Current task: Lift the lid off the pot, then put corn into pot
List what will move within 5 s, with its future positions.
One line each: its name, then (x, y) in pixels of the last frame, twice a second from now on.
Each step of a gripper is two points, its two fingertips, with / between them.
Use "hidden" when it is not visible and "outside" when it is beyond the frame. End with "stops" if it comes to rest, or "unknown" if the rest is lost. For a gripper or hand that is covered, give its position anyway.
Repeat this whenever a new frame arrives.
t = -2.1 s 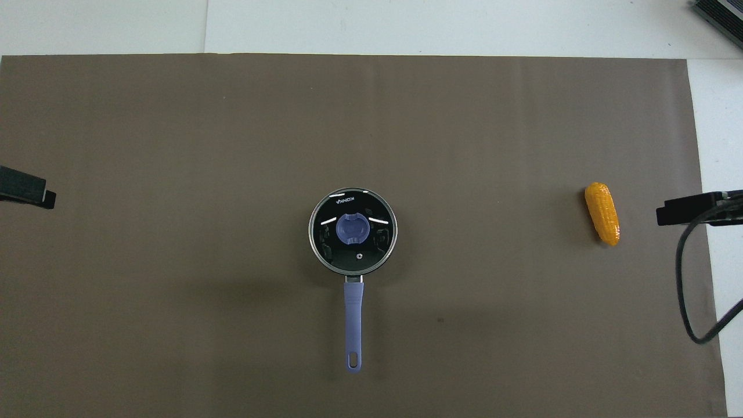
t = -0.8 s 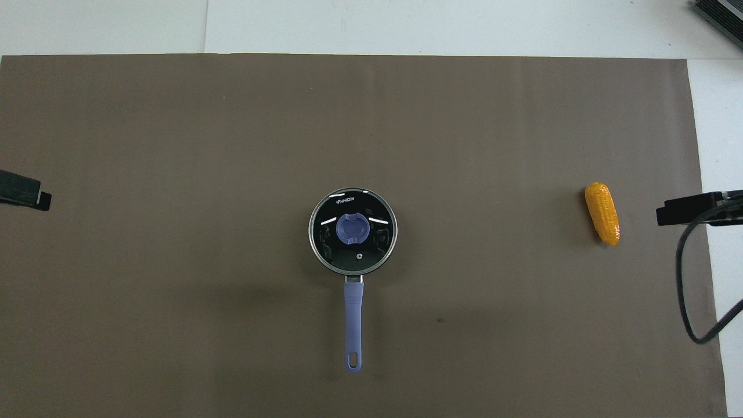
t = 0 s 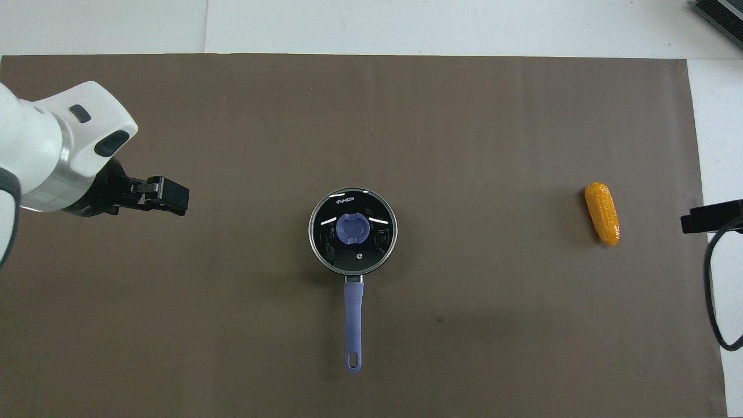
yellow corn cob: (602, 214) (602, 214) (602, 214) (602, 214) (602, 214) (602, 214) (604, 212) (612, 205) (628, 188) (635, 192) (633, 193)
robot's left gripper: (175, 207)/(111, 207) (248, 208)/(190, 208) (314, 212)/(260, 212) (356, 213)/(307, 216) (371, 216)/(323, 220) (371, 220)/(324, 224) (368, 222)/(322, 226) (369, 221)/(323, 226) (368, 223)/(324, 229) (362, 227)/(336, 230) (358, 226)/(338, 230)
robot's right gripper: outside/(689, 224) outside/(676, 213) (691, 172)/(635, 180) (641, 154)/(595, 163) (623, 167)/(582, 177) (619, 189)/(582, 200) (611, 195)/(585, 203) (613, 187)/(597, 193) (631, 170)/(612, 176) stops

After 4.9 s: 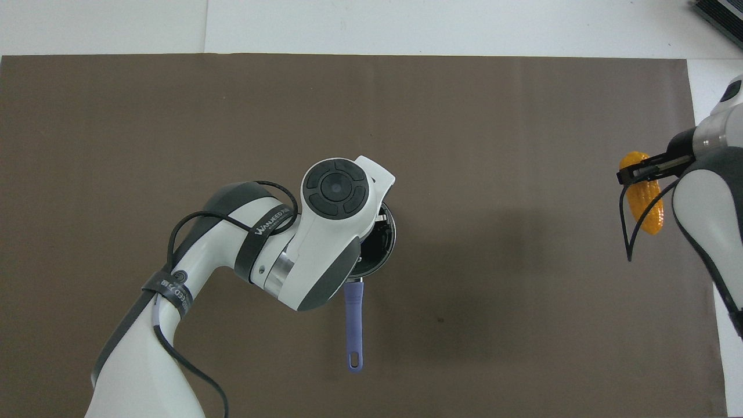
glass lid with blue knob: (352, 233) (345, 224) (341, 220) (197, 195) (135, 205) (114, 222) (119, 228) (132, 239) stops
yellow corn cob: (642, 193) (600, 193) (590, 193) (404, 212) (360, 219) (351, 227) (350, 230) stops
robot's left gripper: (359, 227)/(339, 231) (347, 212)/(325, 217) (274, 188)/(251, 196) (204, 185)/(180, 192) (140, 197)/(117, 203) (119, 214)/(97, 220) (129, 225)/(109, 230) (135, 232)/(116, 236) (140, 222)/(97, 231) (109, 198)/(60, 208) (117, 184)/(61, 189)
robot's right gripper: (640, 171)/(620, 177) (587, 173)/(566, 176) (511, 190)/(489, 190) (413, 203)/(392, 201) (373, 206)/(354, 204) (368, 216)/(349, 216) (365, 222)/(346, 221) (366, 217)/(348, 216) (360, 221)/(342, 220) (372, 225)/(338, 223) (378, 215)/(335, 212)

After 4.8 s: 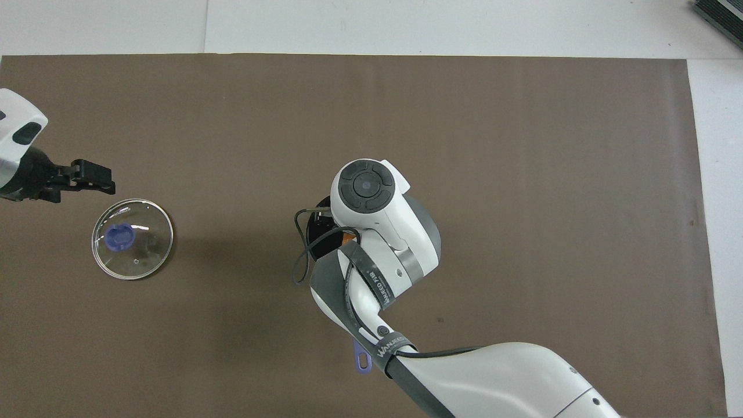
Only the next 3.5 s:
robot's left gripper: (111, 183)/(57, 191) (112, 188)/(52, 191) (93, 208)/(29, 211) (95, 209)/(31, 212) (82, 215)/(16, 214) (73, 214)/(6, 212) stops
robot's right gripper: (377, 221)/(335, 219) (413, 193)/(365, 186) (512, 174)/(456, 168) (644, 185)/(578, 184) (711, 199)/(642, 195) (734, 198)/(662, 194) (741, 200)/(669, 203) (741, 202)/(670, 206)

